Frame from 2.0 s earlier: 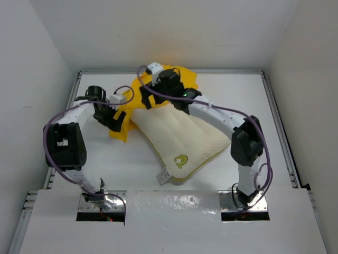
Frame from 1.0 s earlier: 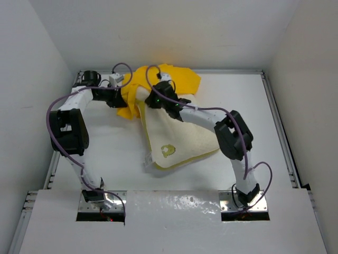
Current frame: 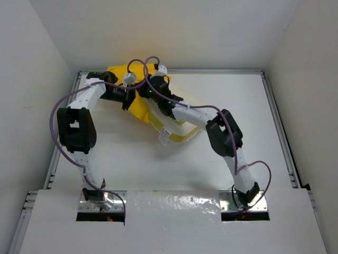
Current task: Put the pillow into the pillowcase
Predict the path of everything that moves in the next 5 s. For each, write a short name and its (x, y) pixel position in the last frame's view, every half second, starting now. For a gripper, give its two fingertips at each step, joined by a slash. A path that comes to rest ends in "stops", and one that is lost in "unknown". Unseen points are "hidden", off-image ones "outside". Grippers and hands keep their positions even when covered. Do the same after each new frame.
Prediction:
cream pillow with yellow band: (172, 108) (175, 110) (172, 109) (166, 113) (151, 126) (139, 135) (139, 123) (156, 120) (159, 123) (160, 124) (166, 130)
yellow Pikachu pillowcase: (137, 87) (133, 98) (129, 101) (127, 101) (134, 95) (144, 93) (159, 91) (170, 82) (172, 84) (175, 85) (174, 88)
robot's left gripper: (147, 110)/(147, 110) (131, 111)/(132, 119) (141, 77)/(149, 87) (142, 76)/(147, 80) (155, 81)/(155, 81) (161, 89)/(161, 89) (163, 98)/(163, 98) (163, 101)/(163, 101) (132, 88)/(136, 90) (119, 104)/(130, 108) (130, 119)/(130, 119)
robot's right gripper: (136, 84)/(136, 84) (134, 108)/(147, 106) (170, 61)/(184, 61) (174, 86)/(181, 86) (163, 115)/(174, 113) (161, 124)/(170, 124) (157, 111)/(157, 111) (182, 104)/(182, 104) (194, 96)/(203, 99) (154, 84)/(170, 83) (144, 118)/(160, 115)

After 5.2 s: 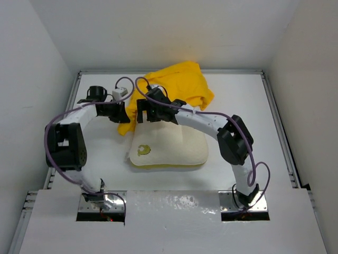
cream pillow with yellow band: (169, 134) (167, 134) (163, 119) (160, 98) (157, 110) (157, 115) (156, 115) (156, 114) (155, 116) (152, 123) (153, 128)
yellow Pikachu pillowcase: (172, 90) (168, 90) (158, 91) (139, 89) (132, 88) (132, 96) (131, 94) (129, 92) (131, 91) (139, 96) (144, 97)
robot's left gripper: (130, 121)/(130, 121) (131, 128)/(131, 128) (129, 116)/(129, 116) (137, 110)/(137, 110) (116, 117)/(120, 124) (147, 75)/(155, 84) (150, 75)/(159, 84) (155, 81)/(162, 88) (162, 81)/(162, 81) (170, 84)/(170, 84) (170, 112)/(170, 112)
robot's right gripper: (140, 118)/(156, 116) (146, 132)/(147, 132) (145, 99)/(145, 99) (144, 75)/(144, 75) (130, 104)/(145, 105) (176, 81)/(190, 84) (169, 98)/(181, 100) (172, 99)/(173, 99) (173, 99)/(174, 99) (167, 101)/(168, 101) (176, 107)/(177, 108)

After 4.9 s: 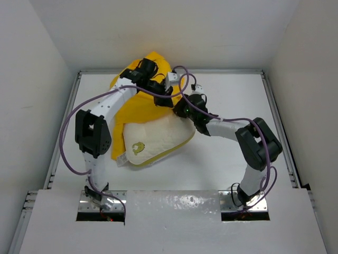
cream pillow with yellow band: (153, 128) (153, 128) (136, 128) (131, 128) (131, 127) (131, 128) (132, 134) (140, 144) (140, 146) (133, 104) (135, 69)
yellow Pikachu pillowcase: (144, 97) (144, 97) (134, 95) (131, 94) (131, 94) (132, 95) (137, 99) (148, 107) (147, 109) (149, 96) (152, 94)
robot's left gripper: (174, 107)/(174, 107) (135, 103)/(142, 113) (92, 131)/(105, 133) (87, 131)/(97, 133) (71, 125)/(86, 126) (84, 130)/(96, 131) (100, 135)/(100, 135) (100, 136)/(100, 136) (101, 143)/(101, 143) (102, 127)/(102, 127) (88, 65)/(88, 65)
robot's right gripper: (174, 105)/(175, 106) (173, 112)/(188, 114) (163, 124)/(164, 124) (166, 115)/(167, 115) (166, 119)/(173, 119) (160, 117)/(160, 117) (168, 128)/(168, 128) (182, 133)/(182, 133) (176, 136)/(182, 137) (174, 131)/(174, 131) (193, 51)/(193, 51)

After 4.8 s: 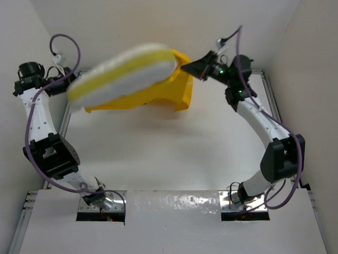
cream pillow with yellow band: (128, 79) (144, 55) (152, 28) (159, 33) (161, 37) (162, 37) (165, 33) (165, 47) (162, 69) (154, 54) (178, 41)
yellow Pikachu pillowcase: (151, 89) (155, 101) (159, 78) (162, 74) (168, 76) (167, 67) (169, 59) (168, 70) (165, 87) (157, 69) (182, 55)
robot's left gripper: (94, 87)/(94, 87) (91, 49)/(91, 49) outside (105, 21)/(105, 21) (102, 16)/(102, 16) outside (101, 24)/(101, 24) (110, 31)/(110, 31) (103, 18)/(103, 18) (88, 13)/(88, 13) outside
robot's right gripper: (181, 67)/(181, 67) (189, 59)/(189, 59) (205, 15)/(205, 15) (205, 40)/(205, 40) (214, 13)/(214, 13) outside (218, 14)/(218, 14) (207, 15)/(207, 15) (205, 12)/(205, 12) (203, 8)/(203, 8) outside

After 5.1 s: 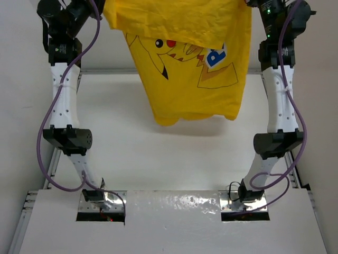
cream pillow with yellow band: (184, 40) (133, 121) (126, 125) (139, 121) (158, 117) (163, 116) (165, 116) (171, 110) (173, 108) stops
yellow Pikachu pillowcase: (187, 53) (149, 118) (147, 125) (161, 124) (176, 119) (185, 117) (187, 116) (186, 110) (186, 109) (188, 109) (189, 108)
robot's left gripper: outside (81, 69)/(99, 78) (63, 122)/(71, 122) (70, 144)/(81, 142) (98, 125)/(108, 126) (115, 122)/(126, 123) (124, 120)/(124, 120) (106, 121)/(106, 121) (122, 99)/(123, 99) (132, 120)/(142, 124) (137, 109)/(141, 111)
robot's right gripper: outside (161, 130)/(170, 114) (161, 101)/(178, 97) (186, 107)/(186, 107) (203, 71)/(218, 72) (129, 119)/(143, 109) (143, 116)/(143, 116) (164, 97)/(164, 97) (155, 104)/(155, 104) (154, 103)/(154, 103) (155, 101)/(155, 101)

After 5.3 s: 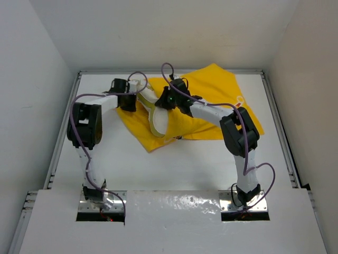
cream pillow with yellow band: (174, 107) (177, 113) (179, 119) (177, 112) (176, 111) (174, 111) (172, 111) (171, 112) (169, 113) (169, 110) (171, 110)
yellow Pikachu pillowcase: (190, 108) (190, 113) (190, 116) (191, 111) (191, 110) (189, 109) (185, 109) (184, 110) (184, 111) (186, 109) (187, 110)
robot's left gripper: (134, 109)/(134, 109) (118, 99)/(118, 99) (120, 101)/(120, 101) (130, 127)/(136, 128) (128, 119)/(138, 119) (128, 114)/(128, 114) (121, 98)/(121, 98) (139, 103)/(139, 103) (124, 103)/(124, 103) (130, 100)/(130, 100) (122, 98)/(129, 100)
robot's right gripper: (158, 103)/(158, 103) (160, 105)/(160, 105) (164, 132)/(164, 132) (154, 117)/(154, 117) (152, 117)/(153, 117) (155, 119)/(155, 119) (157, 114)/(157, 114) (143, 118)/(152, 113) (137, 87)/(137, 87) (135, 100)/(135, 100) (143, 87)/(156, 88)

